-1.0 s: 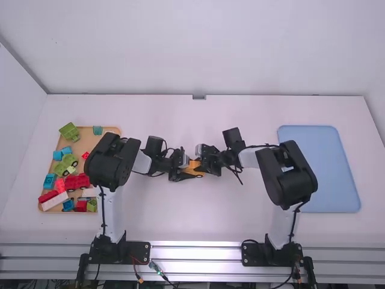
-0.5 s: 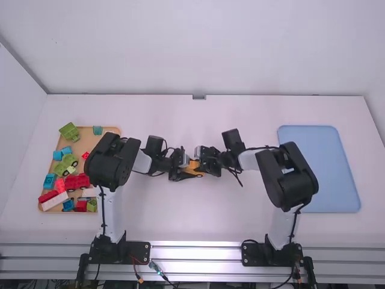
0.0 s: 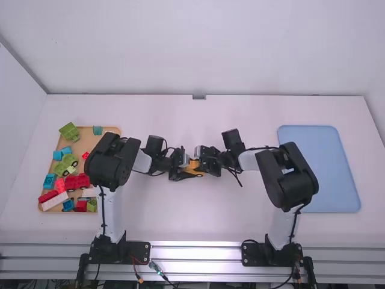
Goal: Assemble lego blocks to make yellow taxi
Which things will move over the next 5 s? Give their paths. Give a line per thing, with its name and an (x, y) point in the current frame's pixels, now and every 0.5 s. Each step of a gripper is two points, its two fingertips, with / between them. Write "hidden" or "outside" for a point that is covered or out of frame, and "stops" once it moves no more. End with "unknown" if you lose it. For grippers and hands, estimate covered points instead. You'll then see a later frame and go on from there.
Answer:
yellow lego taxi: (194, 168) (194, 167) (194, 167) (194, 167) (195, 167) (195, 168) (195, 168) (193, 169) (192, 168) (192, 166) (227, 151)
robot's left gripper: (195, 163)/(196, 175) (195, 162)/(196, 175) (195, 162)/(195, 175) (195, 162)/(195, 175) (196, 162)/(196, 175) (196, 163)/(196, 176) (196, 162)/(196, 178) (190, 161)/(191, 182) (170, 139)/(175, 163) (162, 136)/(167, 159) (161, 136)/(166, 159)
robot's right gripper: (195, 169)/(195, 163) (194, 168)/(195, 163) (194, 168)/(195, 162) (194, 168)/(195, 161) (195, 169)/(196, 161) (195, 169)/(195, 157) (207, 163)/(209, 142) (204, 170)/(206, 148) (193, 179)/(195, 158) (191, 173)/(192, 161) (225, 148)/(231, 137)

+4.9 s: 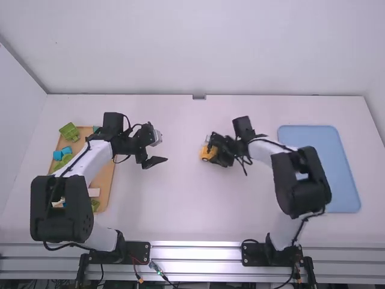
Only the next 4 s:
yellow lego taxi: (211, 154) (292, 143) (308, 156) (308, 161) hidden hidden hidden hidden (307, 162)
robot's left gripper: (162, 136)/(167, 159) (160, 133)/(166, 156) (160, 131)/(166, 155) (153, 120)/(169, 138) (151, 102)/(171, 124) (126, 104)/(150, 118) (112, 131)/(129, 134) (119, 156)/(126, 156) (126, 168)/(126, 168)
robot's right gripper: (211, 159)/(215, 148) (293, 139)/(307, 136) (299, 158)/(315, 160) (297, 144)/(322, 147) (272, 99)/(303, 96) (272, 94)/(302, 90) (284, 96)/(306, 96) (287, 127)/(296, 127) (285, 150)/(285, 150)

